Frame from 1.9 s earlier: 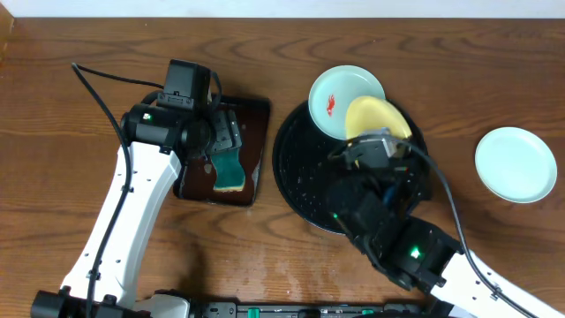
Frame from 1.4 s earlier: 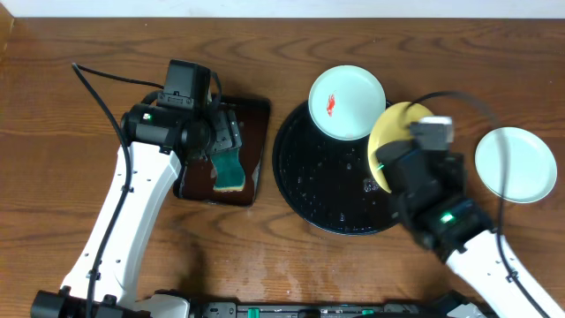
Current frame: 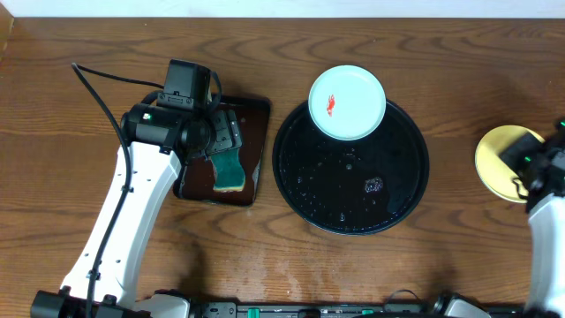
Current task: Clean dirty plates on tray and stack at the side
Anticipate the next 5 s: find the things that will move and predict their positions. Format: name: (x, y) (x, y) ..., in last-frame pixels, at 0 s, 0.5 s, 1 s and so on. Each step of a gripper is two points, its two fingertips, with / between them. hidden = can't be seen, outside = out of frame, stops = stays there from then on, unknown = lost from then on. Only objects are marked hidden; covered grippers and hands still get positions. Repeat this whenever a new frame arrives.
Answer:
pale green plate: (347, 102) (347, 102) (348, 102) (353, 115) (360, 142) (361, 163) stops
green and yellow sponge: (227, 166) (227, 166) (227, 166) (227, 166) (227, 166) (227, 166) (227, 166) (228, 165) (229, 165) (228, 166) (258, 152)
robot's left gripper: (197, 144)/(234, 134) (197, 144)/(234, 134) (197, 144)/(234, 134) (197, 144)/(234, 134) (197, 144)/(234, 134) (198, 148)/(235, 139) (207, 170)/(235, 163) (223, 167)/(233, 165) (222, 170)/(237, 167) (228, 173)/(231, 172) (251, 140)/(253, 140)
robot's right gripper: (509, 137)/(527, 152) (384, 107)/(409, 106) (379, 109)/(394, 110) (389, 117)/(389, 117) (401, 162)/(401, 162) (394, 162)/(410, 164) (397, 155)/(414, 158) (396, 157)/(413, 159) stops

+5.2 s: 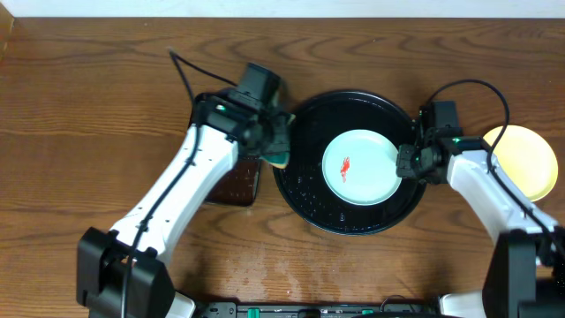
pale green plate: (361, 167) (361, 167) (361, 166) (354, 164) (350, 164) (350, 164) (342, 168) (344, 167) (349, 158) (354, 147) (356, 153)
green and yellow sponge: (278, 142) (323, 147) (355, 163) (332, 161) (326, 158) (326, 159) (298, 151) (240, 136) (227, 147) (227, 163) (227, 163)
robot's left gripper: (276, 141)/(278, 141) (323, 151)/(326, 151) (355, 170)/(358, 170) (322, 164)/(324, 164) (320, 161)/(322, 161) (310, 163)/(312, 163) (280, 149)/(283, 149) (225, 124)/(228, 124) (213, 152)/(227, 149) (191, 137)/(226, 128) (187, 135)/(224, 126)
robot's right gripper: (402, 164)/(418, 167) (397, 165)/(397, 165) (396, 165)/(396, 165) (389, 166)/(389, 166) (386, 167)/(386, 167) (386, 167)/(386, 167) (379, 169)/(379, 169) (381, 165)/(381, 165) (389, 160)/(389, 160) (391, 131)/(391, 131) (377, 136)/(377, 136)

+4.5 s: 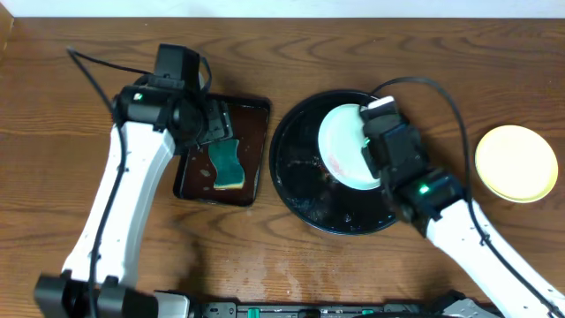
pale green plate: (354, 147) (356, 153) (358, 159) (361, 157) (357, 155) (358, 153) (363, 153) (404, 148) (490, 143) (521, 153) (516, 163)
robot's right gripper: (391, 131)/(391, 131) (377, 136)/(377, 136) (368, 145)/(368, 145) (371, 143)/(371, 143) (369, 141)/(369, 141) (371, 137)/(371, 137) (378, 145)/(378, 145) (441, 151)/(441, 151) (544, 173)/(544, 173) (550, 193)/(550, 193) (540, 152)/(556, 175)

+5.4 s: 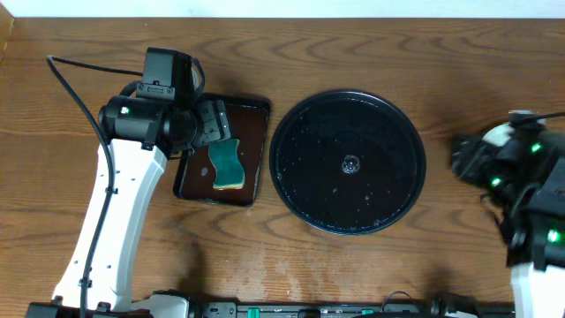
robot's left gripper: (187, 135)/(224, 125) (187, 135)/(224, 125) (187, 135)/(224, 125) (187, 135)/(224, 125) (187, 135)/(224, 125) (187, 135)/(224, 125) (185, 136)/(223, 127) (144, 108)/(192, 108) (141, 162)/(186, 162) (156, 174)/(196, 174) (161, 180)/(201, 180)
robot's right gripper: (446, 138)/(471, 146) (383, 167)/(423, 159) (388, 192)/(433, 171) (396, 211)/(445, 191) (390, 194)/(437, 177) stops

